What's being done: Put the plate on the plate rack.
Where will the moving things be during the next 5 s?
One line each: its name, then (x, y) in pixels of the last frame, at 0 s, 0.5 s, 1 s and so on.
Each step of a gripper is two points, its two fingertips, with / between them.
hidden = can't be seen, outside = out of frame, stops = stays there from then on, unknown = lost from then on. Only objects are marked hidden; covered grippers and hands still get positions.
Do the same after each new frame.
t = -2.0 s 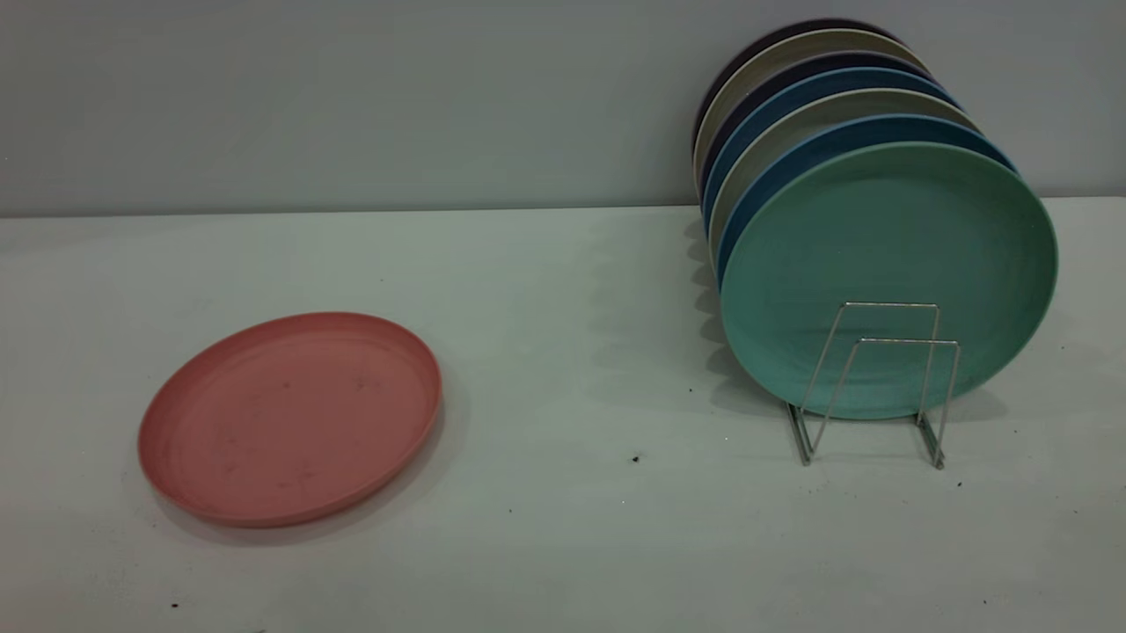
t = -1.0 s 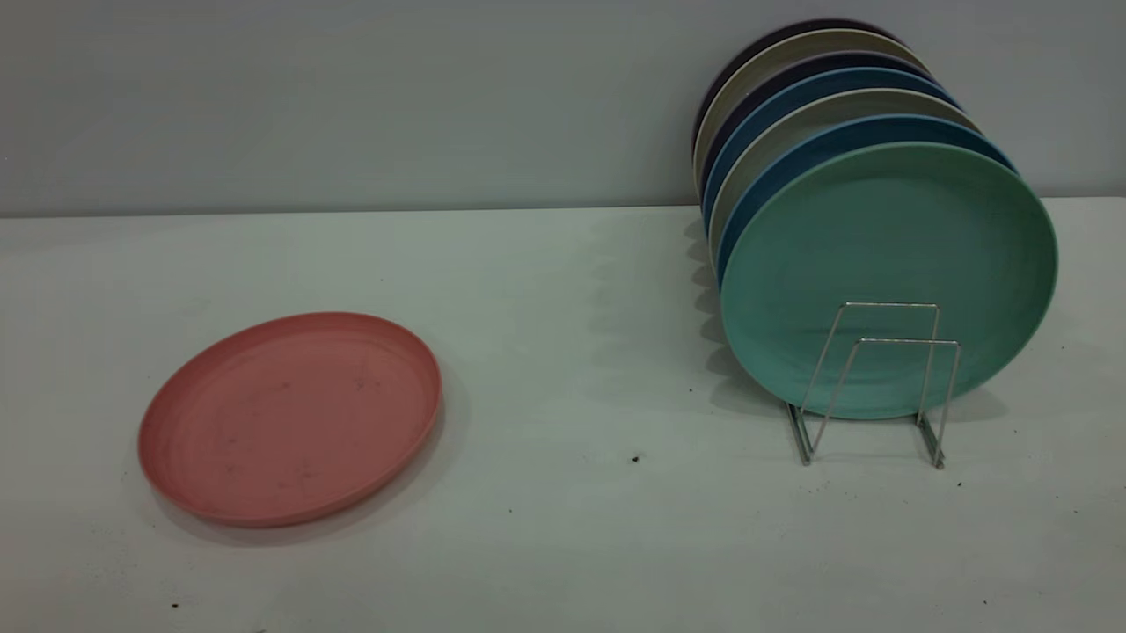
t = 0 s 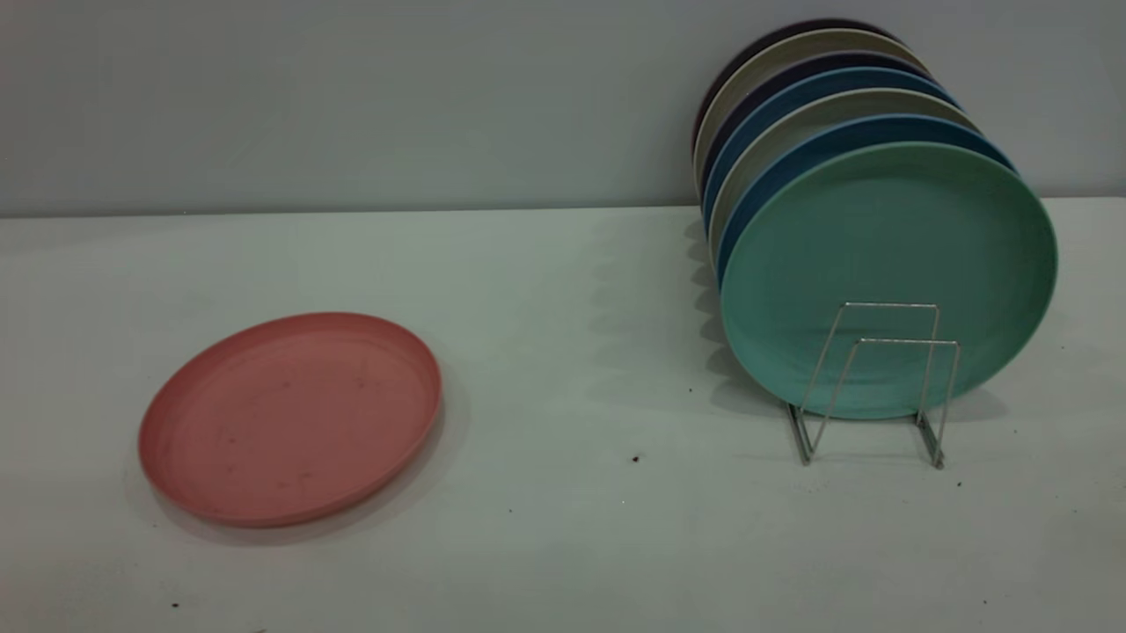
pink plate: (290, 418) (290, 418) (290, 418) (290, 418) (290, 418) (290, 418) (305, 414) (325, 305) (429, 300) (560, 269) (690, 242)
robot's left gripper: outside outside (54, 420)/(116, 407) (107, 415)/(160, 397) (84, 424)/(137, 405) (133, 441)/(182, 420) (168, 442)/(184, 435) (177, 266)/(178, 265) (338, 244)/(339, 244) (436, 193)/(437, 193) (530, 206)/(530, 206)
robot's right gripper: outside outside outside outside outside outside outside (1121, 110)/outside (925, 195)/(960, 218) (875, 221)/(906, 248) (865, 188)/(891, 219)

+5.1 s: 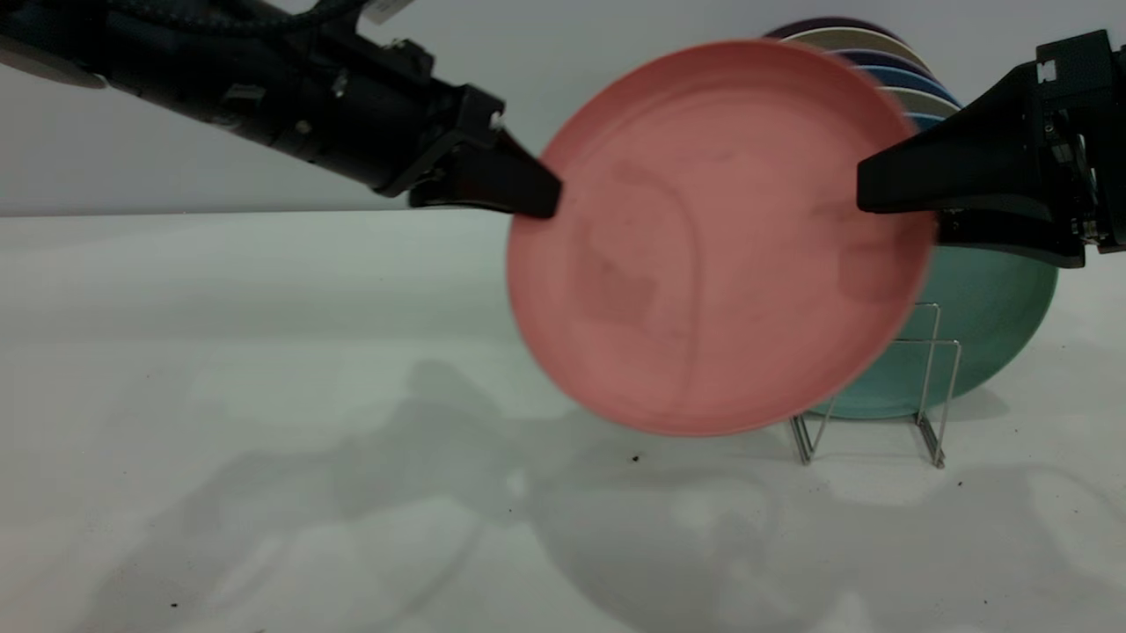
pink plate: (721, 237) (845, 264) (892, 339) (916, 337) (972, 281) (998, 170) (971, 143) (948, 192) (932, 265) (906, 318) (906, 318)
robot's left gripper: (554, 199)/(555, 199) (603, 175)/(606, 173) (343, 193)/(352, 190) (222, 228)/(236, 223) (105, 323)/(130, 320) (91, 330)/(120, 327) (91, 330)/(120, 328) (91, 331)/(120, 328) (91, 330)/(120, 328) (71, 307)/(101, 305) outside
robot's right gripper: (864, 188)/(891, 219) (878, 219)/(887, 227) (942, 303)/(953, 303) (952, 330)/(962, 327) (1027, 193)/(1030, 179) (1041, 82)/(1039, 63) (997, 58)/(996, 41) (965, 150)/(964, 136) (945, 179)/(941, 154) (948, 117)/(961, 92) (1078, 165)/(1124, 177)

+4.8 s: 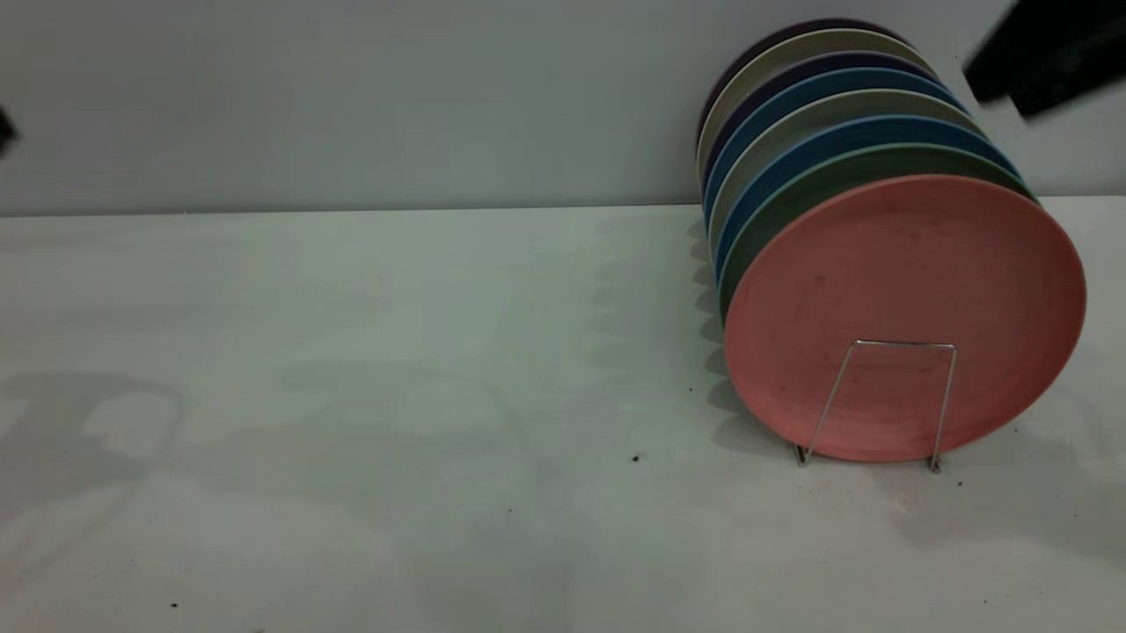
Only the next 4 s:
robot's right gripper: (975, 86)/(1012, 101) outside outside outside outside outside outside outside outside

